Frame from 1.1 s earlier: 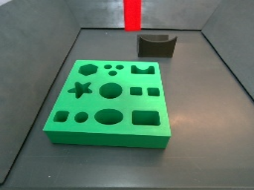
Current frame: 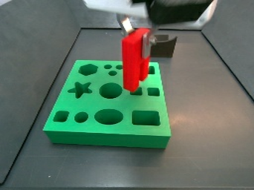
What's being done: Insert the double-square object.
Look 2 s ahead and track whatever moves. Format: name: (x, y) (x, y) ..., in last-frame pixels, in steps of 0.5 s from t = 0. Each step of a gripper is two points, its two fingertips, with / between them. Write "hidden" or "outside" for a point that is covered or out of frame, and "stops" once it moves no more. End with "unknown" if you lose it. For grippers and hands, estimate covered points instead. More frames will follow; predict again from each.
red double-square peg: (136, 59) (140, 63) (144, 67) (148, 71) (144, 79)
green block with shaped holes: (110, 103) (110, 103) (110, 103) (110, 103) (105, 101)
robot gripper: (146, 57)/(129, 52) (148, 62)/(136, 56) (149, 67)/(143, 59) (151, 73)/(150, 63) (144, 81)/(145, 72)

